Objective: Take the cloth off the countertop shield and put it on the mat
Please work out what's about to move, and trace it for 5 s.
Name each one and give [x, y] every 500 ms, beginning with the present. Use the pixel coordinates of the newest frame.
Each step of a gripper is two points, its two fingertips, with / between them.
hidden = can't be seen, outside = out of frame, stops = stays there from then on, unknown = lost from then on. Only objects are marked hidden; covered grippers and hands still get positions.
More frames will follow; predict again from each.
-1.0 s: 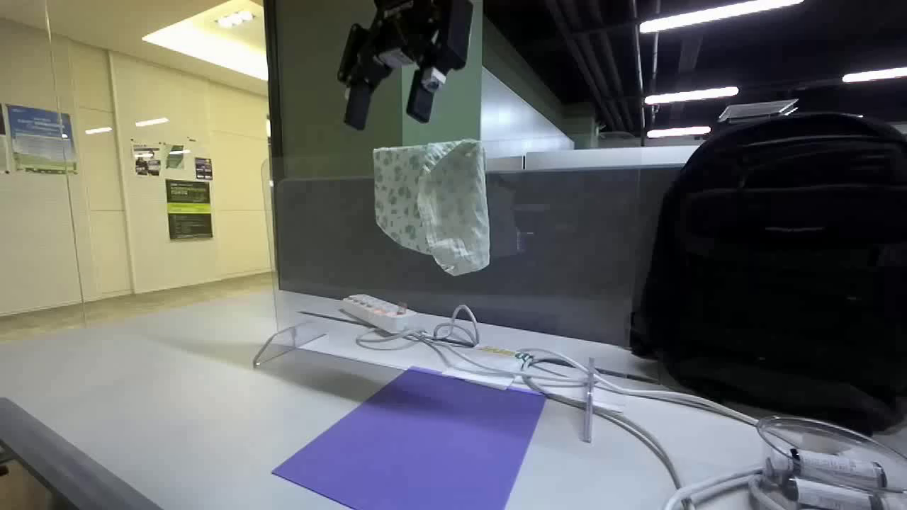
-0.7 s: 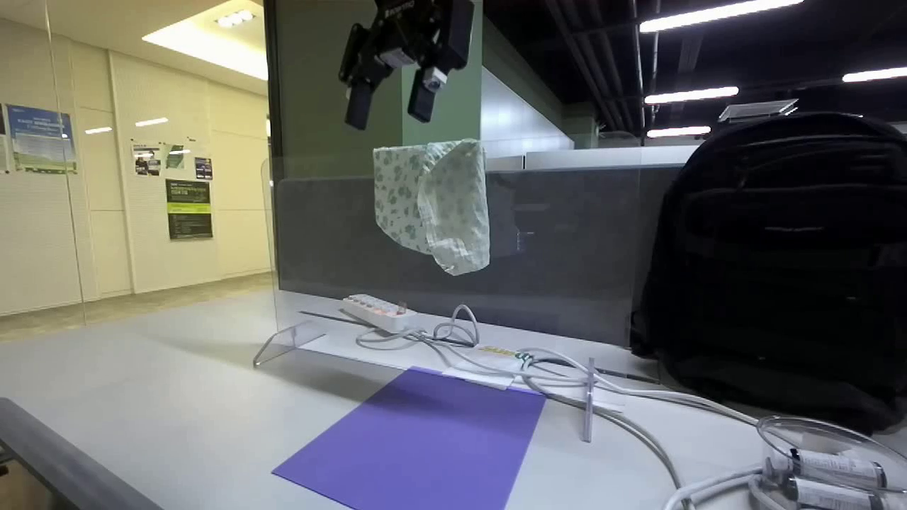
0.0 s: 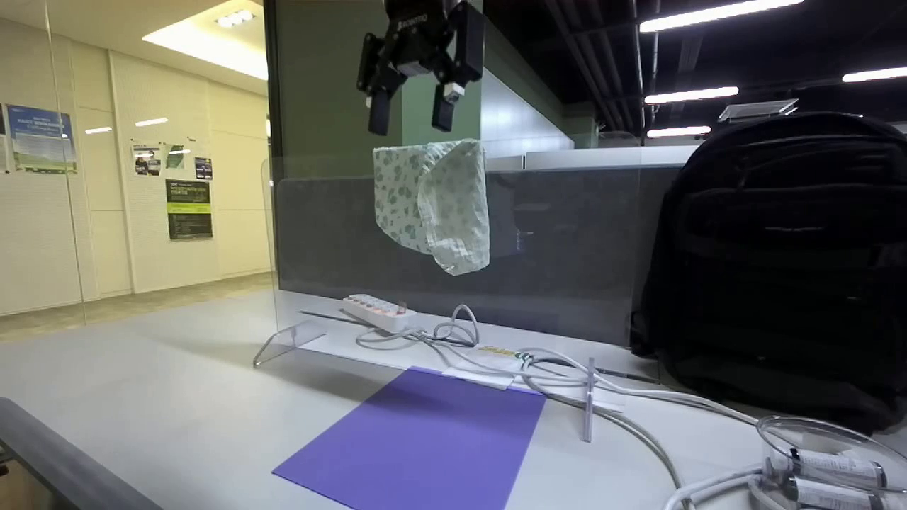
white cloth with green pattern: [435, 203] [435, 203] [435, 203] [435, 203] [435, 203] [428, 209] [388, 261] [340, 323] [339, 382] [347, 421] [353, 438]
gripper: [440, 129]/[381, 134] [444, 159]/[391, 155] [436, 177]/[385, 174] [445, 172]/[406, 172] [435, 175]/[422, 175] [414, 193]/[414, 193] [390, 204]/[390, 204] [354, 228]/[353, 228] [356, 261]/[355, 261] [381, 279]/[380, 279] [408, 279]/[387, 276]

